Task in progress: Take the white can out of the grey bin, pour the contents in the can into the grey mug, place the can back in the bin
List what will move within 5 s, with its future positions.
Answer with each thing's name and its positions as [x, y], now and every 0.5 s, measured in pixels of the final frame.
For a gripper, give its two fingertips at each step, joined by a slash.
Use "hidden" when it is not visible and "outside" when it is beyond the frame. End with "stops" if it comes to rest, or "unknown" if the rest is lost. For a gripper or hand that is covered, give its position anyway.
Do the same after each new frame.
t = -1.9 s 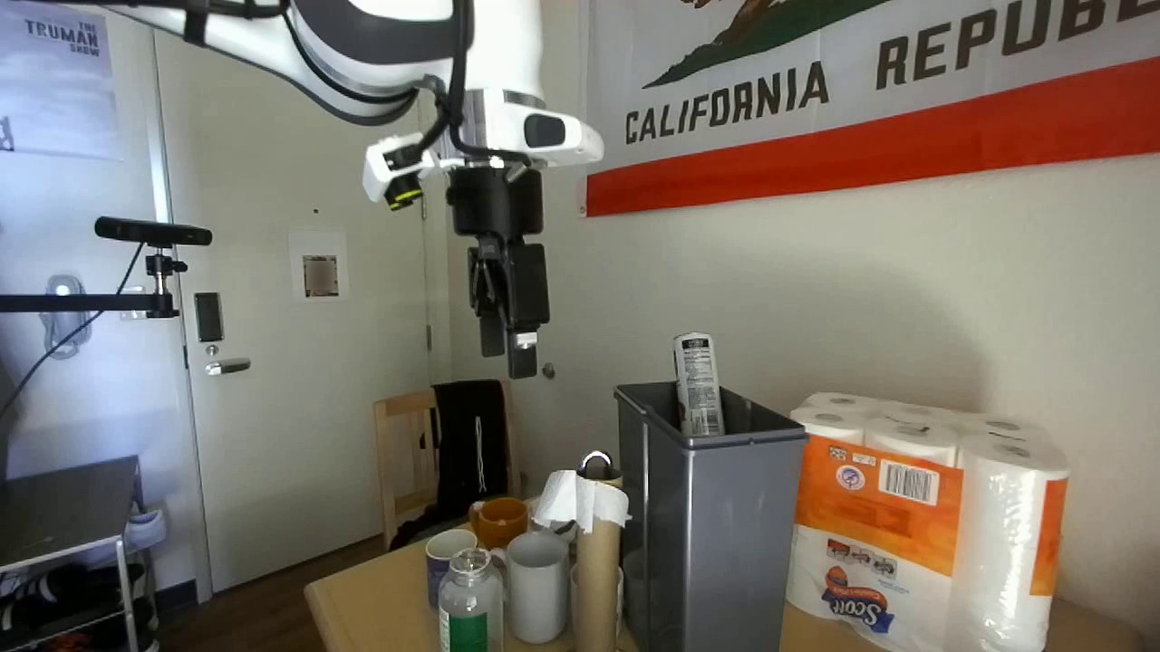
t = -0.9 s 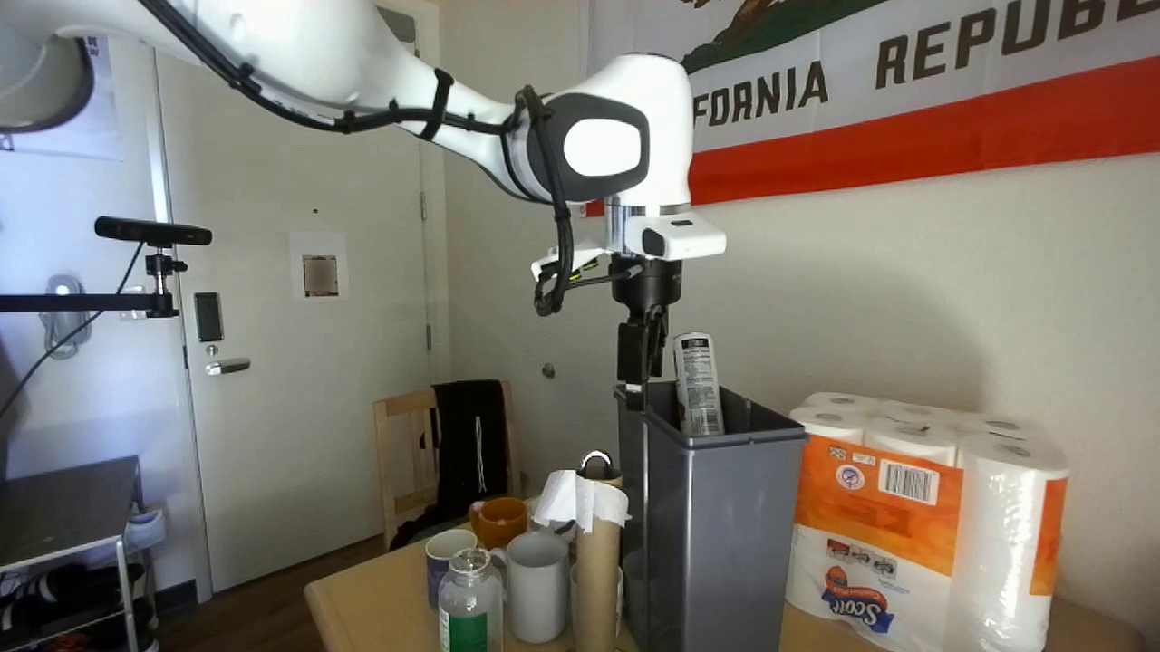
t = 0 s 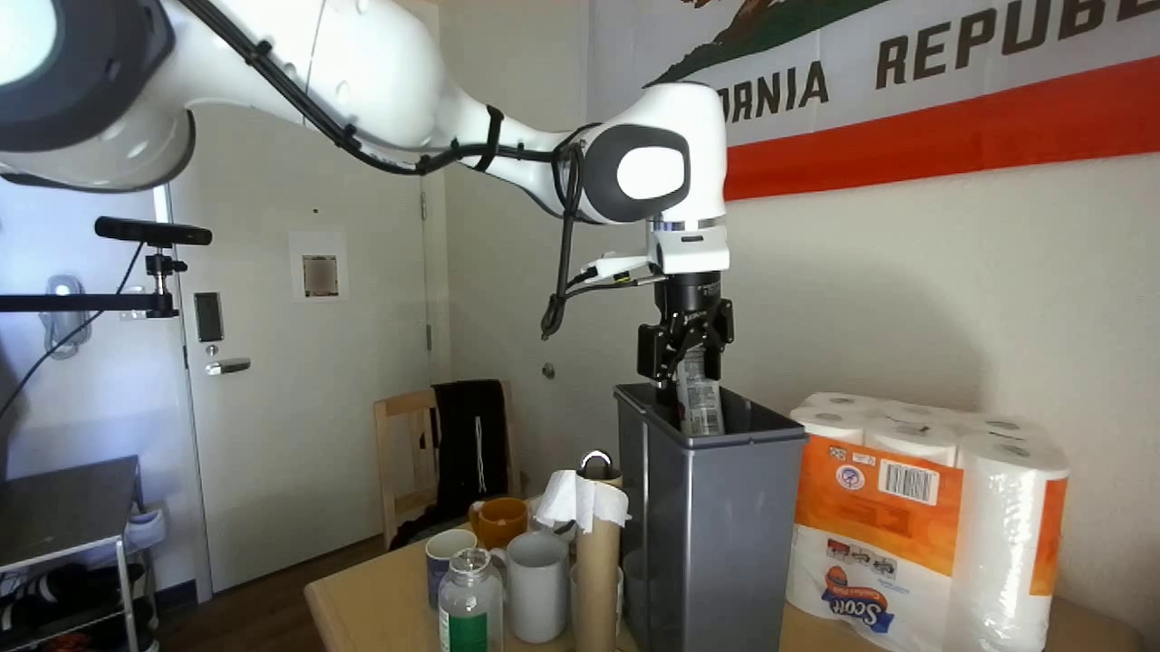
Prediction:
white can: [700, 388] [700, 388] [700, 388] [701, 387] [706, 386] [694, 357] [680, 308] [693, 316] [674, 418] [606, 547] [553, 614]
gripper: [669, 404]/[712, 378] [674, 402]/[722, 377] [680, 400]/[732, 376] [680, 400]/[731, 377] [692, 399]/[726, 383] [690, 368]/[707, 358] [670, 303]/[685, 295] [692, 294]/[709, 286] [670, 410]/[694, 404] [598, 538]/[626, 531] [540, 631]/[570, 624]

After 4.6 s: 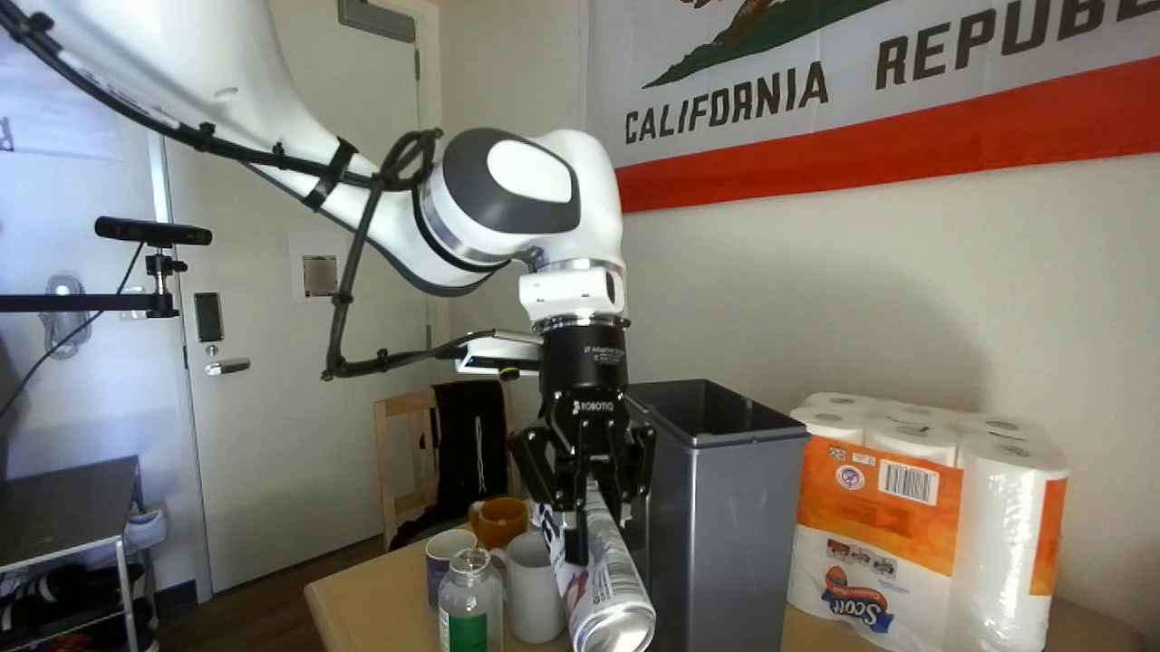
white can: [591, 572] [543, 625] [547, 650] [568, 650] [594, 650] [615, 649] [621, 621] [624, 608] [626, 597] [618, 609] [636, 558]
gripper: [583, 560]/[611, 553] [535, 645]/[565, 637] outside outside outside outside/[631, 646] [613, 627]/[632, 619] [617, 597]/[635, 591] [621, 593]/[638, 588] [610, 613]/[632, 606] [610, 587]/[637, 576]

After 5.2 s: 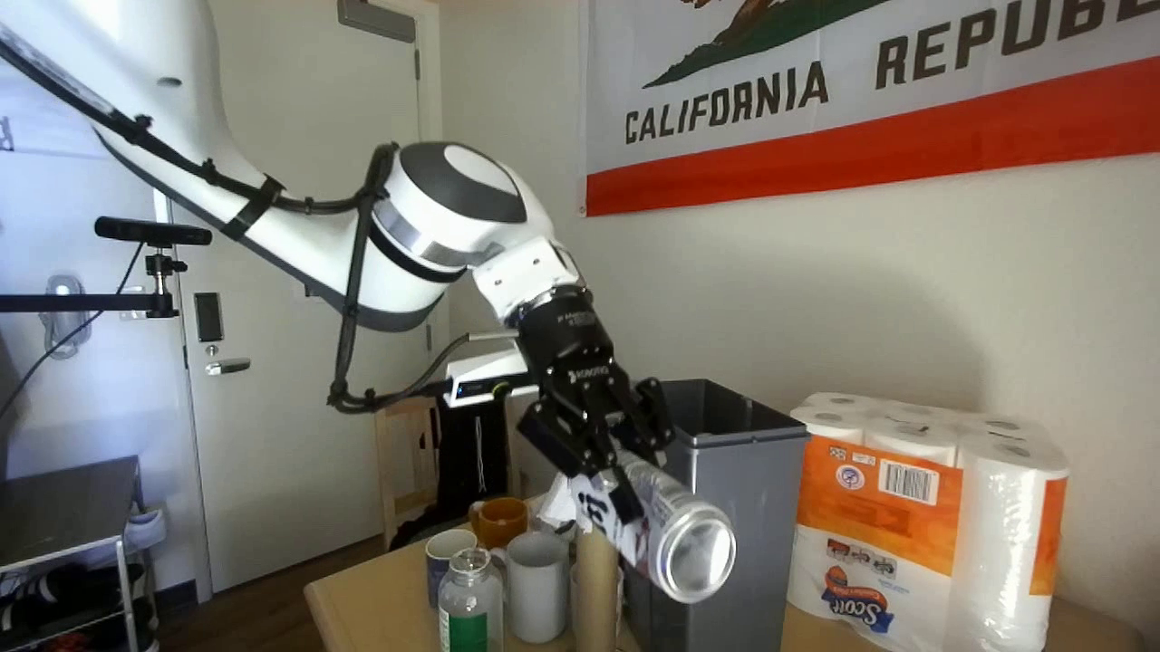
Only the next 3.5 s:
white can: [649, 523] [713, 333] [723, 331] [694, 372] [699, 404] [703, 435] stops
gripper: [637, 517]/[663, 505] [707, 328]/[721, 313] [713, 330]/[724, 313] [681, 368]/[694, 353] [676, 375]/[713, 338] [680, 369]/[720, 321] [665, 329]/[696, 286] [623, 297]/[646, 272]

